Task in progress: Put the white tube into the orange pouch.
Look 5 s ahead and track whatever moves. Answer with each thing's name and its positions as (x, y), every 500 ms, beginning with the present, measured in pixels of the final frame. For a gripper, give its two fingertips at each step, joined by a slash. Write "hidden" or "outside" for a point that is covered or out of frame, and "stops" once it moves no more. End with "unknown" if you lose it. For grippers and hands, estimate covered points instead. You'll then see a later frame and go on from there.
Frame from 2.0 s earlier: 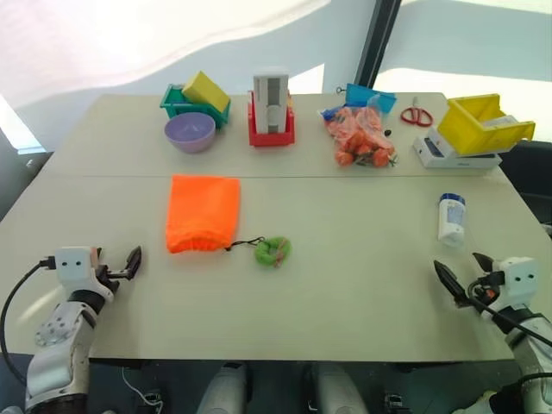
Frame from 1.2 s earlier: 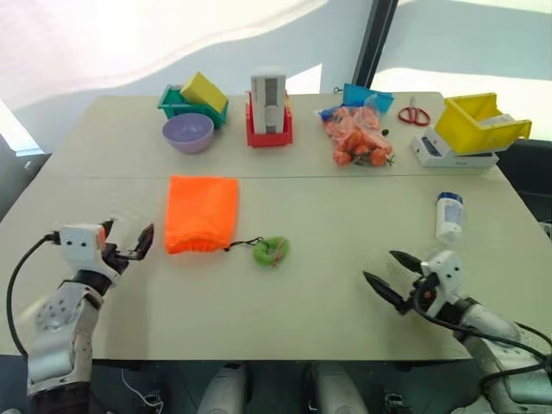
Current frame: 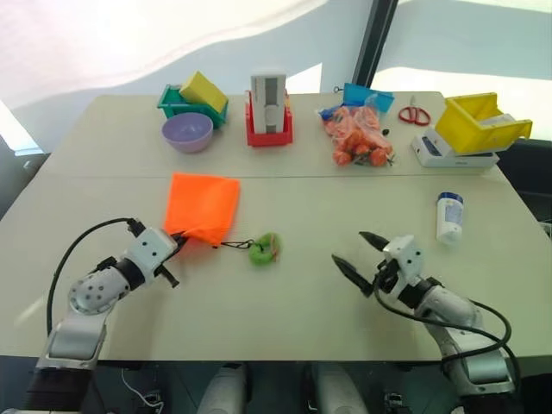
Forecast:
white tube with blue cap: (449, 218) (448, 216) (444, 216) (439, 216) (435, 209) (309, 221) (238, 251) (255, 237) (246, 234) (234, 231) (221, 235)
orange drawstring pouch: (202, 208) (206, 204) (202, 206) (198, 207) (200, 206) (198, 204) (206, 198) (219, 212) (216, 216) (214, 220) (208, 225)
left gripper: (185, 232)/(189, 237) (204, 229)/(209, 234) (188, 221)/(192, 225) (176, 214)/(179, 217) (178, 216)/(182, 219) (180, 211)/(185, 216) (206, 202)/(210, 209) (226, 208)/(230, 212) (222, 221)/(226, 224) (218, 230)/(221, 233) (203, 240)/(207, 243)
right gripper: (332, 254)/(359, 232) (412, 217)/(456, 212) (412, 219)/(456, 218) (411, 217)/(454, 221) (419, 217)/(450, 216) (310, 239)/(333, 225) (245, 269)/(260, 247) (260, 254)/(277, 235) (250, 250)/(265, 230) (246, 249)/(262, 226) (249, 259)/(263, 229)

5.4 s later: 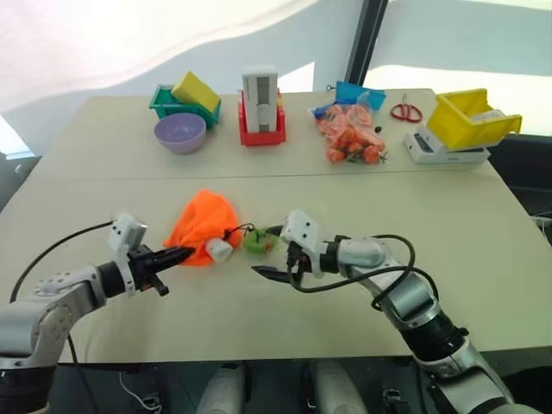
white tube with blue cap: (210, 237) (212, 239) (218, 240) (223, 239) (217, 243) (217, 243) (217, 242) hidden hidden hidden hidden
orange drawstring pouch: (204, 229) (206, 229) (213, 229) (218, 227) (210, 229) (208, 230) (206, 231) (191, 231) (174, 231) (159, 233) (170, 231)
green fuzzy pull ring: (260, 241) (280, 234) (310, 223) (307, 217) (301, 218) (300, 217) (299, 217) (289, 223) (264, 239) (245, 251) (246, 250)
left gripper: (191, 248)/(195, 250) (188, 242)/(198, 250) (191, 238)/(205, 252) (209, 204)/(225, 229) (267, 215)/(266, 248) (263, 225)/(263, 247) (260, 234)/(260, 245) (223, 234)/(228, 243) (175, 220)/(190, 230) (137, 219)/(160, 228) (165, 187)/(194, 202)
right gripper: (251, 267)/(265, 230) (273, 251)/(282, 229) (302, 229)/(309, 222) (301, 224)/(309, 216) (296, 225)/(304, 216) (294, 224)/(302, 216) (293, 224)/(301, 216) (304, 223)/(315, 211) (310, 228)/(326, 212) (315, 235)/(335, 215) (306, 240)/(324, 219)

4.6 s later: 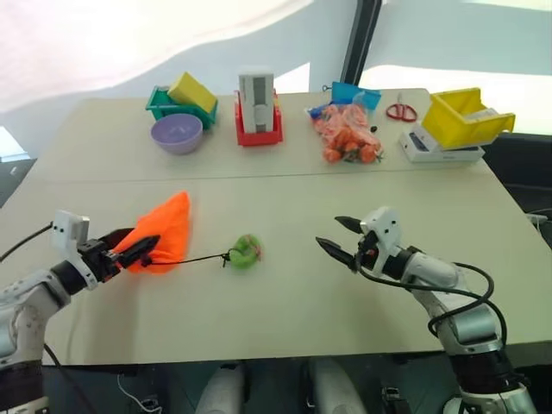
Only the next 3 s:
orange drawstring pouch: (158, 235) (171, 231) (175, 231) (173, 233) (169, 234) stops
left gripper: (138, 229)/(160, 236) (169, 190)/(198, 205) (188, 201)/(209, 214) (195, 206)/(201, 210) (191, 207)/(199, 212) (235, 204)/(239, 209) (154, 176)/(158, 179)
right gripper: (316, 237)/(335, 217) (306, 240)/(324, 219) stops

